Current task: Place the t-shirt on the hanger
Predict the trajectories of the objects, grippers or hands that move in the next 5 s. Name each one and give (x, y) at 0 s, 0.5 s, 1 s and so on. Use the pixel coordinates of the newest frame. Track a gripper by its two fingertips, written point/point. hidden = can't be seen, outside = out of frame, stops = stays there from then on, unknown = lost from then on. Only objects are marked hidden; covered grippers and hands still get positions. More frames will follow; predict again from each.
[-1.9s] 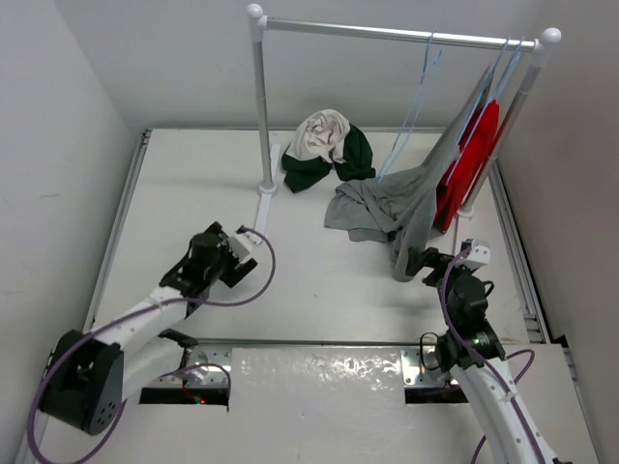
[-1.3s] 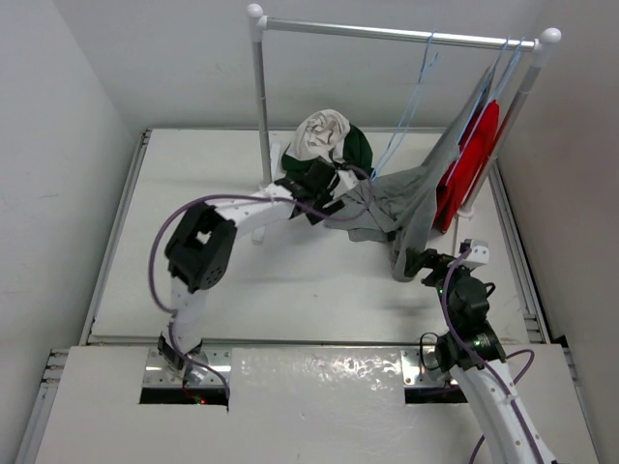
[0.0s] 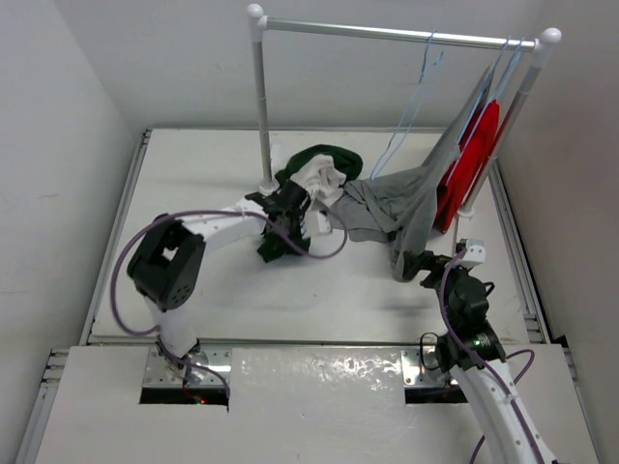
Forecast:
green and white t-shirt: (311, 193) (303, 213) (295, 232) (294, 232) (279, 218) (286, 218) (292, 223) (288, 230) (286, 237) (294, 234) (302, 232)
robot's left gripper: (282, 240)/(282, 240) (248, 262)/(249, 276) (246, 243)/(255, 255) (259, 260)/(262, 264) (242, 184)/(242, 185) (269, 220)/(269, 221) (227, 273)/(228, 283) (229, 257)/(238, 273) (231, 282)/(234, 287) (230, 263)/(230, 263) (245, 242)/(249, 246)
robot's right gripper: (404, 252)/(436, 255) (394, 259)/(426, 254) (380, 265)/(408, 250) (355, 277)/(373, 262) (347, 270)/(371, 256) (358, 256)/(386, 243) (328, 267)/(348, 255) (295, 252)/(316, 241) (285, 246)/(308, 237) (316, 250)/(316, 250) (333, 274)/(352, 262)

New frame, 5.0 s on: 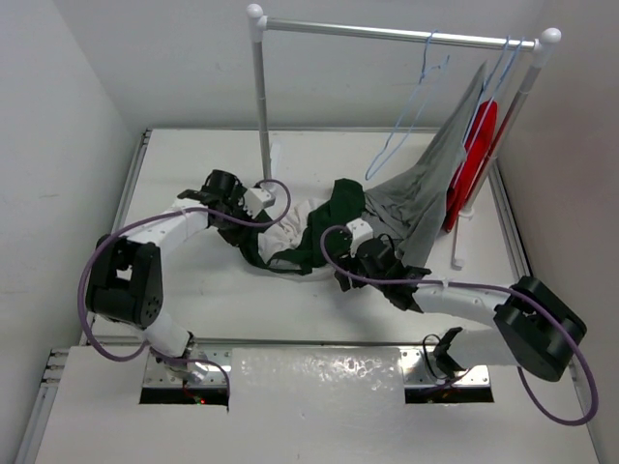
robot's left gripper: (246, 241)/(249, 244) (232, 230)/(242, 241) (229, 245)/(238, 254) (241, 240)/(248, 251) (265, 237)/(272, 251) (264, 248)/(271, 259) (267, 253)/(276, 271) (255, 256)/(255, 257) (253, 243)/(254, 243) (253, 234)/(253, 235) (253, 238)/(253, 238)
robot's right gripper: (335, 273)/(354, 263) (289, 264)/(301, 246) (286, 260)/(291, 249) (304, 232)/(304, 231) (311, 225)/(311, 225) (312, 230)/(313, 230) (312, 223)/(312, 223) (312, 224)/(313, 223) (303, 250)/(327, 228) (331, 270)/(354, 247) (318, 202)/(346, 179)

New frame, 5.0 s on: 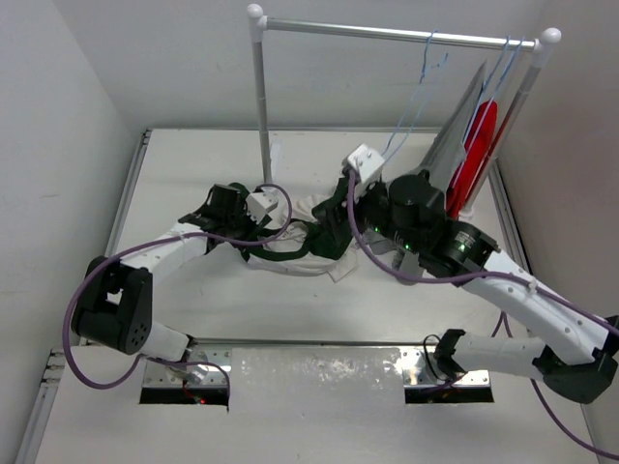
light blue wire hanger: (407, 112) (407, 112) (415, 114) (425, 115) (413, 105) (396, 88) (384, 96) (365, 163) (337, 216) (320, 232) (317, 230)
robot's left gripper: (253, 238)/(253, 238) (253, 235)/(253, 235) (253, 233)/(253, 234) (253, 233)/(253, 234) (253, 233)/(253, 233) (252, 232)/(252, 233) (251, 232)/(251, 232) (250, 224)/(251, 225) (254, 217)/(254, 217) stops
robot's right gripper: (316, 213)/(342, 188) (364, 79)/(413, 69) (406, 98)/(435, 91) (420, 104)/(434, 102) (396, 92)/(410, 88) (376, 79)/(390, 73) (372, 76)/(385, 69) (356, 148)/(366, 139) (329, 221)/(333, 212) (304, 234)/(307, 224) (308, 226)/(311, 216)

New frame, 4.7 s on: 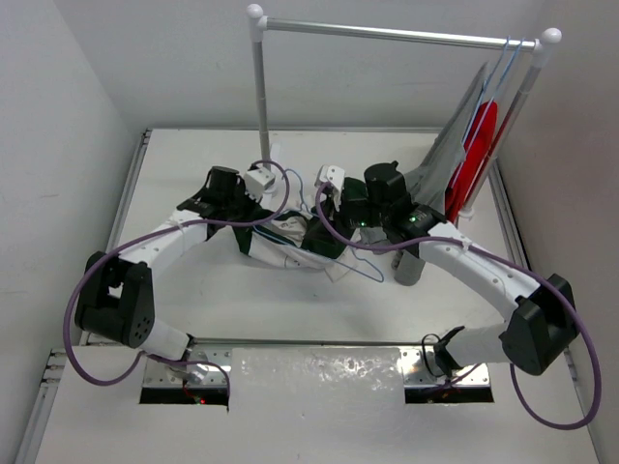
green and white t-shirt: (303, 230) (303, 230) (303, 230) (303, 228) (304, 229) (305, 230) (305, 230) (302, 231) (288, 235) (277, 235) (273, 236)
light blue wire hanger: (317, 233) (317, 228) (313, 228) (311, 231) (311, 238) (310, 243) (309, 243) (309, 245) (303, 226) (298, 221) (292, 211)
robot's left gripper: (252, 217)/(253, 217) (253, 220)/(253, 220) (254, 221)/(254, 222) (261, 225)/(262, 226) (285, 226)/(286, 228) (255, 208)/(264, 224) (271, 224)/(280, 248) (287, 225)/(291, 238) (280, 225)/(281, 226) (263, 207)/(264, 208) (265, 217)/(266, 218)
robot's right gripper: (306, 233)/(308, 222) (309, 225)/(312, 214) (304, 236)/(307, 226) (304, 244)/(305, 233) (300, 236)/(302, 226) (297, 242)/(299, 234) (298, 243)/(300, 235) (300, 247)/(302, 239) (303, 225)/(314, 210) (310, 205)/(339, 187) (296, 205)/(319, 183)

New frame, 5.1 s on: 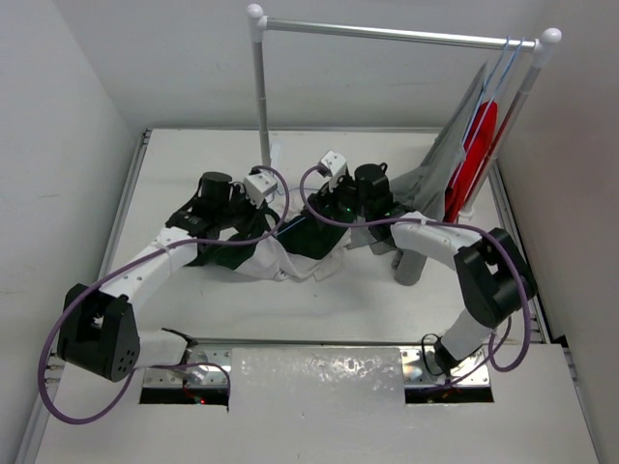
green and white t-shirt: (273, 236) (271, 235) (264, 238) (258, 236) (259, 233) (258, 233) (259, 233) (260, 233) (260, 233) (272, 235) (282, 235)
light blue wire hanger: (290, 208) (285, 214) (273, 214) (266, 185) (265, 179) (262, 176) (264, 178) (266, 180) (267, 180) (288, 193) (298, 205)
robot's left gripper: (263, 216)/(264, 217) (245, 208)/(246, 208) (246, 215)/(247, 216) (235, 199)/(237, 199) (236, 194)/(238, 194) (238, 193)/(239, 193) (242, 196)/(244, 197) (249, 201)/(250, 201) (248, 198)/(249, 199) (252, 208)/(253, 209) (255, 222)/(256, 223)
robot's right gripper: (301, 211)/(321, 188) (304, 207)/(305, 206) (284, 213)/(309, 199) (309, 198)/(336, 183) (273, 225)/(279, 221) (253, 232)/(263, 227) (268, 229)/(279, 228) (264, 219)/(273, 218) (254, 233)/(266, 231) (296, 223)/(297, 223) (347, 215)/(347, 215)

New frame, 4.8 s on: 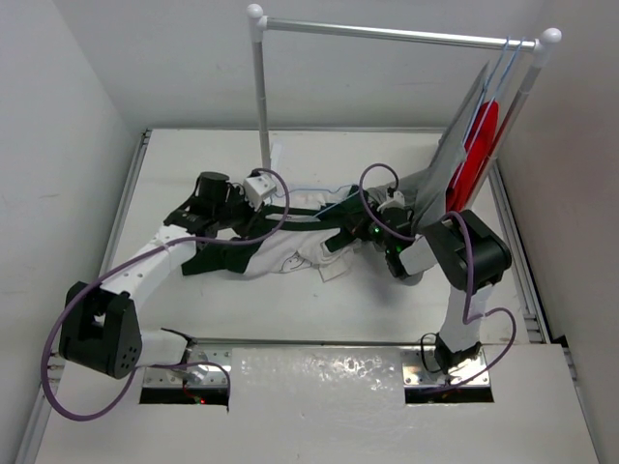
green and white t-shirt: (280, 235) (288, 234) (285, 232) (281, 231) (283, 233) (285, 235) (286, 237) (288, 239) (295, 242) (303, 240) (305, 240)
light blue wire hanger: (300, 203) (295, 211) (293, 209) (292, 212) (293, 214) (295, 217) (293, 221) (294, 223) (302, 220) (309, 209) (311, 208)
robot's left gripper: (261, 219)/(261, 220) (251, 219)/(251, 220) (247, 212)/(247, 213) (244, 214)/(244, 215) (258, 217)/(258, 218) (267, 221)/(267, 222) (269, 232)/(269, 233) (266, 232)/(266, 233) (262, 220)/(266, 233) (252, 224)/(260, 240) (247, 216)/(248, 216)
robot's right gripper: (344, 217)/(344, 218) (357, 211)/(357, 211) (358, 195)/(359, 195) (353, 199)/(353, 199) (326, 209)/(326, 208) (304, 231)/(321, 204) (302, 230)/(308, 205) (300, 234)/(304, 219) (307, 230)/(307, 229) (324, 211)/(324, 210) (324, 211)/(324, 211)

